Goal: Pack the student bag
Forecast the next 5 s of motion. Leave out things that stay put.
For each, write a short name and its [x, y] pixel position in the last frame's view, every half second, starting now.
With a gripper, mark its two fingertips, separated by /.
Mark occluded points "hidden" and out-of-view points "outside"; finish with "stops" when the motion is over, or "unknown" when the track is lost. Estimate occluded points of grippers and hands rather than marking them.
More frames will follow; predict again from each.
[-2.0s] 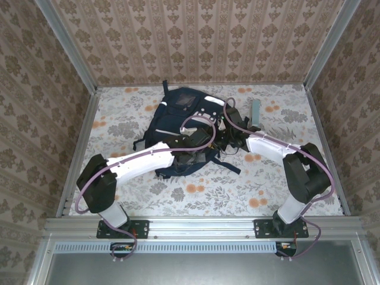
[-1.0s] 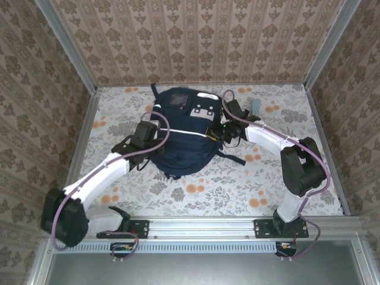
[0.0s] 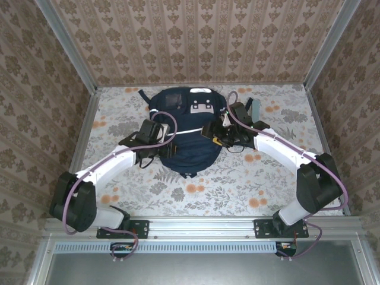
navy blue backpack: [187, 129] [186, 129] [185, 129] [184, 131] [180, 136] stops
light blue pencil case: [256, 113] [256, 113] [256, 113] [256, 113] hidden [256, 114] [255, 118] [253, 123] [251, 132] stops
left gripper: [175, 151]/[175, 148] [169, 150]/[169, 147] [163, 149]/[163, 146] [157, 150]/[157, 147] [155, 156]/[155, 153] [163, 153]/[163, 151] [169, 151]/[170, 148] [179, 154]/[180, 151] [194, 161]/[196, 159] [191, 153]/[193, 151] [186, 149]/[188, 147]
right gripper: [202, 132]/[203, 134] [201, 133]/[203, 135] [201, 134]/[202, 136] [208, 132]/[212, 135] [236, 122]/[255, 127] [242, 117]/[265, 120] [246, 116]/[263, 119] [249, 121]/[258, 124] [251, 126]/[251, 133] stops

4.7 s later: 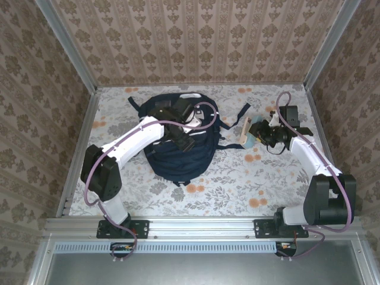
navy blue backpack: [180, 136] [180, 136] [180, 136] [196, 137] [205, 136] [205, 134] [207, 134] [209, 132] stops
light blue pencil case: [250, 132] [249, 131] [248, 131] [243, 130] [233, 134] [225, 135] [217, 133] [219, 126] [218, 126] hidden hidden
left gripper: [189, 149]/[192, 147] [183, 149]/[186, 147] [178, 148]/[180, 147] [193, 139]/[196, 138] [205, 132]/[207, 130] [208, 129]/[210, 127] [209, 129]/[211, 127] [210, 127]/[212, 125] [209, 125]/[211, 123] stops
right gripper: [250, 127]/[251, 134] [249, 127]/[250, 133] [248, 126]/[249, 133] [244, 126]/[244, 133] [235, 131]/[236, 138] [226, 132]/[228, 139] [218, 129]/[220, 137] [220, 121]/[222, 129] [223, 118]/[226, 126] [221, 121]/[224, 127] [214, 124]/[217, 129]

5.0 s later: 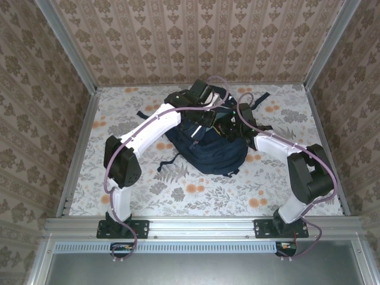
navy blue backpack: [208, 131] [207, 130] [206, 129] [206, 129] [206, 129] [206, 129] [205, 129] [204, 130] [204, 130] [203, 131] [196, 135]
left gripper: [209, 125]/[211, 122] [191, 128]/[192, 125] [174, 131]/[173, 127] [156, 142]/[154, 138] [157, 141]/[156, 138] [162, 139]/[160, 135] [172, 138]/[169, 132] [185, 137]/[181, 131] [188, 138]/[186, 135] [185, 138]/[184, 135] [168, 134]/[167, 131]
right gripper: [214, 124]/[217, 129] [205, 137]/[207, 143] [195, 151]/[197, 157] [166, 145]/[176, 160] [165, 141]/[182, 159] [169, 139]/[184, 157] [182, 148]/[184, 153] [186, 149]/[188, 153] [193, 155]/[195, 158] [209, 152]/[211, 155] [187, 149]/[189, 153]

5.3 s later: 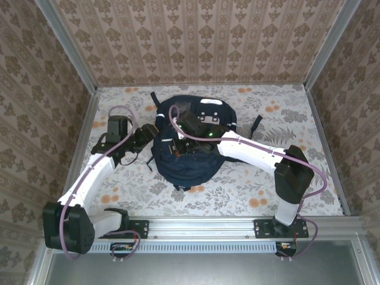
navy blue backpack: [192, 138] [192, 138] [193, 138] [195, 138] [195, 138] [195, 138] [195, 138] [194, 137] [190, 138] [184, 140] [184, 138]
left gripper: [158, 132]/[156, 129] [163, 139]/[160, 134] [167, 144]/[164, 139] [168, 145]/[166, 143] [168, 145]/[166, 143] [168, 145]/[166, 143] [169, 145]/[167, 143] [168, 144]/[166, 142] [163, 141]/[161, 138] [158, 136]/[156, 134] [165, 141]/[163, 138]
right gripper: [170, 147]/[172, 152] [172, 151]/[173, 156] [171, 157]/[173, 162] [166, 159]/[175, 169] [162, 152]/[178, 164] [166, 153]/[179, 164] [196, 160]/[198, 163] [215, 153]/[217, 155] [210, 148]/[212, 151] [194, 153]/[196, 156] [187, 155]/[189, 158]

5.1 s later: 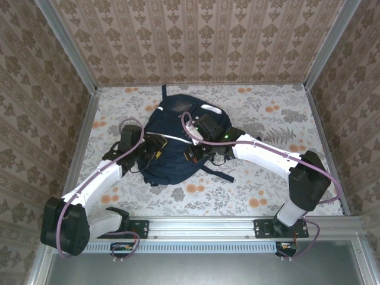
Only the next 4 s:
navy blue backpack: [184, 138] [184, 138] [185, 137] [188, 136] [188, 131] [182, 129] stops
left gripper: [167, 142]/[164, 139] [165, 148]/[163, 145] [167, 146]/[165, 143] [165, 138]/[163, 135] [153, 131]/[150, 126] [138, 126]/[132, 118] [129, 137]/[92, 143] [135, 144]/[101, 150] [138, 142]/[104, 142]
right gripper: [185, 156]/[187, 159] [189, 153]/[191, 156] [200, 146]/[201, 149] [212, 137]/[212, 140] [214, 125]/[215, 129] [213, 112]/[214, 121] [264, 125]/[302, 132] [256, 139]/[292, 142] [249, 138]/[284, 138]

